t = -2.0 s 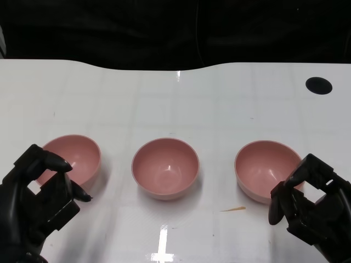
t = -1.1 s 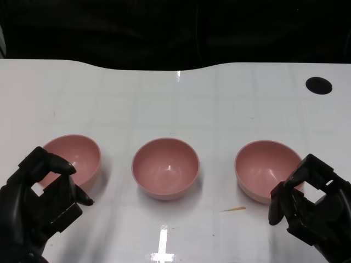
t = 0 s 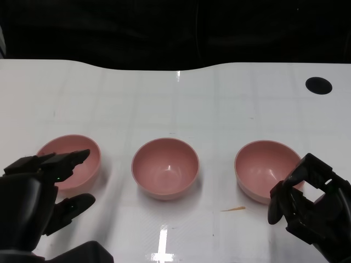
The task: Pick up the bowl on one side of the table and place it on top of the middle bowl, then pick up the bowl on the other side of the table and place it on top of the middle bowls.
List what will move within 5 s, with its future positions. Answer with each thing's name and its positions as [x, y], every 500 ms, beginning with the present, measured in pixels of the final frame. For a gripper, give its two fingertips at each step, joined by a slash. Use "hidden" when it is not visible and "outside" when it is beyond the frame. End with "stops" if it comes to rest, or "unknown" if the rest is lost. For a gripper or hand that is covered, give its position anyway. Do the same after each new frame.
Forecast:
pink bowl: [67, 165] [67, 165] [67, 165] [66, 165] [64, 163] [69, 161] [86, 137] [112, 112] [170, 125] [173, 146] [164, 150]
left gripper: [94, 199]/[89, 151] [83, 201]/[84, 150] [86, 196]/[88, 153] [82, 202]/[90, 170] [83, 201]/[90, 169] [90, 191]/[88, 171] [105, 170]/[100, 147] [125, 152]/[124, 125] [170, 166]/[176, 138] [171, 181]/[179, 157] [161, 185]/[169, 161]
right gripper: [279, 183]/[285, 185] [277, 182]/[282, 184] [275, 180]/[280, 182] stops

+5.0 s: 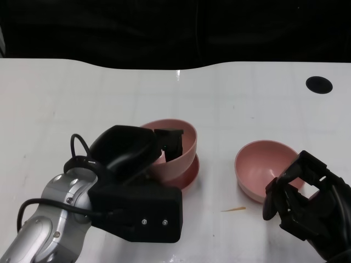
pink bowl: [164, 150] [161, 159] [168, 163] [171, 165] [167, 165] stops
left gripper: [161, 185]/[169, 161] [159, 191]/[168, 168] [164, 191]/[177, 169] [168, 192]/[186, 164] [171, 194]/[193, 153] [181, 205]/[194, 158] [183, 208]/[191, 156] [183, 204]/[190, 152] [175, 184]/[185, 129] [113, 167]/[138, 129] [71, 174]/[82, 175]
right gripper: [275, 180]/[280, 181] [276, 180]/[281, 182] [276, 180]/[281, 182] [276, 180]/[281, 182] [276, 181]/[281, 182] [277, 182]/[282, 183] [277, 182]/[282, 184] [277, 182]/[282, 184] [278, 182]/[283, 184] [281, 181]/[286, 182] [281, 180]/[274, 168]

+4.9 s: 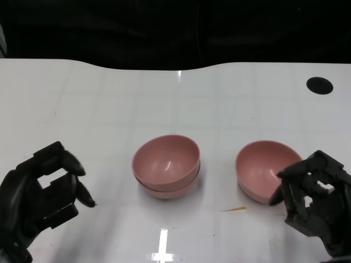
pink bowl: [270, 172] [270, 172] [270, 172] [270, 172] [270, 172] [270, 171] [270, 169] [266, 165] [257, 160] [248, 154] [236, 120]
left gripper: [72, 173]/[84, 174] [65, 181]/[73, 179] [66, 181]/[75, 179] [69, 180]/[78, 178] [70, 178]/[80, 176] [72, 178]/[81, 176] [73, 178]/[83, 176] [73, 178]/[83, 175] [74, 178]/[83, 175] [75, 178]/[84, 175] [78, 178]/[87, 175]
right gripper: [285, 179]/[278, 175] [268, 188]/[259, 142] [257, 204]/[249, 147] [253, 210]/[243, 152] [254, 205]/[243, 153] [254, 200]/[244, 154] [250, 199]/[243, 158] [246, 198]/[237, 163] [237, 192]/[231, 165] [230, 184]/[230, 163] [222, 154]/[225, 133]

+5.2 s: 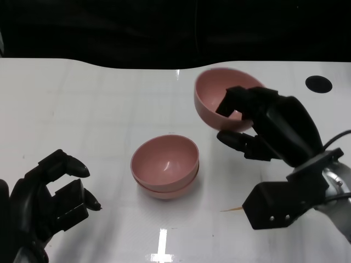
pink bowl: [230, 100] [180, 100] [159, 128] [166, 134] [168, 140] [167, 147] [168, 155] [164, 158] stops
left gripper: [80, 179]/[89, 175] [81, 178]/[92, 174] [82, 178]/[93, 175] [83, 179]/[94, 177] [83, 179]/[94, 177] [83, 179]/[94, 176] [84, 180]/[95, 176] stops
right gripper: [217, 135]/[220, 113] [178, 141]/[177, 117] [159, 171]/[155, 148] [165, 176]/[161, 153] [168, 180]/[163, 159] [170, 187]/[164, 167] [172, 194]/[165, 175] [170, 195]/[162, 176] [174, 197]/[151, 162] [179, 199]/[148, 150] [203, 188]/[180, 138]

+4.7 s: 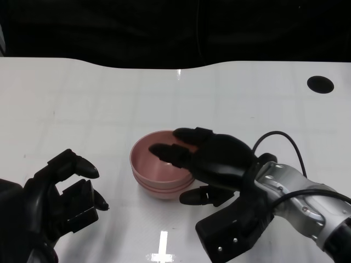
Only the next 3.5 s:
left gripper: [88, 180]/[99, 176] [86, 179]/[96, 175] [84, 178]/[93, 175] [77, 179]/[86, 175] [71, 179]/[79, 175] stops
right gripper: [180, 198]/[149, 148] [218, 182]/[201, 131] [257, 165]/[253, 114] [291, 155]/[282, 145] [276, 177]/[280, 178] [278, 176]/[282, 178] stops

